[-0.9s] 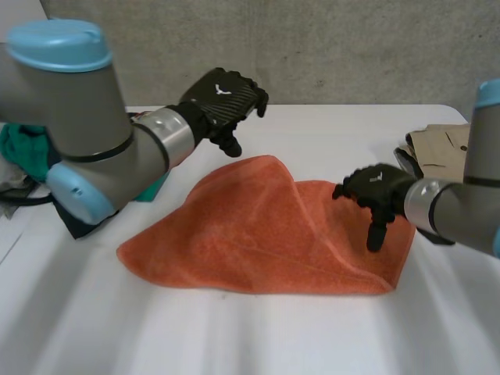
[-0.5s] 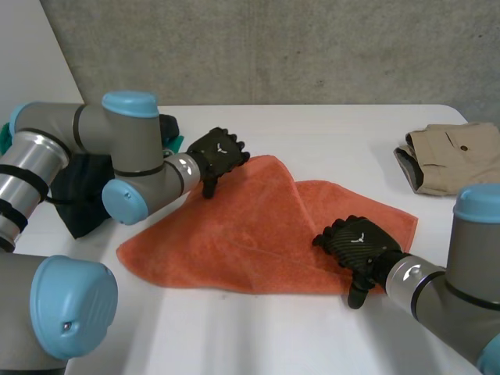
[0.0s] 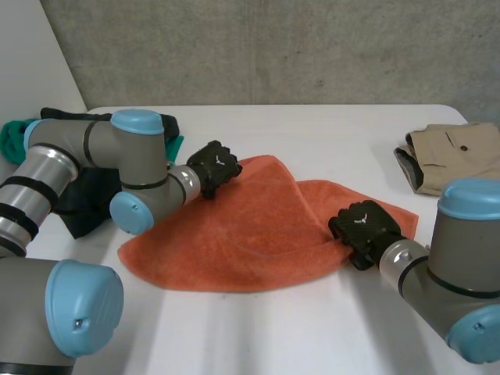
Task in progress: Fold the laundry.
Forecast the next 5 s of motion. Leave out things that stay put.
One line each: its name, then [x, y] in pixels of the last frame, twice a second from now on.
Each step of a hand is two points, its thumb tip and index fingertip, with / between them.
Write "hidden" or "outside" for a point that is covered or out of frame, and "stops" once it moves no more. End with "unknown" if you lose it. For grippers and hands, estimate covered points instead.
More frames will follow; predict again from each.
orange towel: [264, 230] [264, 230] [267, 232] [270, 234] [245, 219] [239, 140] [236, 128] [232, 181] [230, 212] [203, 173] [162, 136]
left black-gloved robot hand: [210, 196]/[238, 171] [208, 202]/[237, 180] [196, 201]/[228, 162] [184, 200]/[220, 143] [227, 208]/[268, 153] [229, 93]/[249, 60] [206, 84]/[220, 56] [174, 162]/[196, 129] [165, 212]/[187, 181] [138, 131]/[147, 109] [84, 36]/[86, 16]
right black-gloved robot hand: [356, 263]/[336, 236] [352, 255]/[334, 231] [359, 273]/[337, 237] [366, 291]/[341, 243] [333, 198]/[321, 177] [344, 117]/[334, 101] [346, 128]/[333, 111] [337, 201]/[321, 181] [334, 242]/[316, 220] [361, 169]/[346, 151] [364, 121]/[351, 101]

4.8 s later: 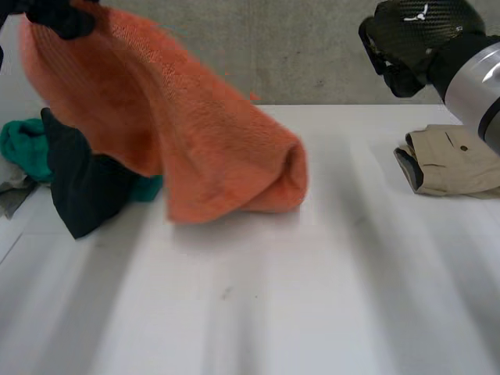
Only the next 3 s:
orange towel: [170, 125] [149, 153] [146, 168] [212, 128] [259, 59] [270, 135] [277, 166]
left black-gloved robot hand: [86, 27]/[87, 6] [81, 50]/[84, 30] [77, 69]/[82, 48] outside outside [152, 179]/[162, 155] [143, 176]/[151, 153]
right black-gloved robot hand: [391, 82]/[380, 70] [322, 179]/[307, 147] [282, 236]/[264, 190] [360, 136]/[343, 100] outside [384, 192]/[370, 174] [408, 194]/[398, 181]

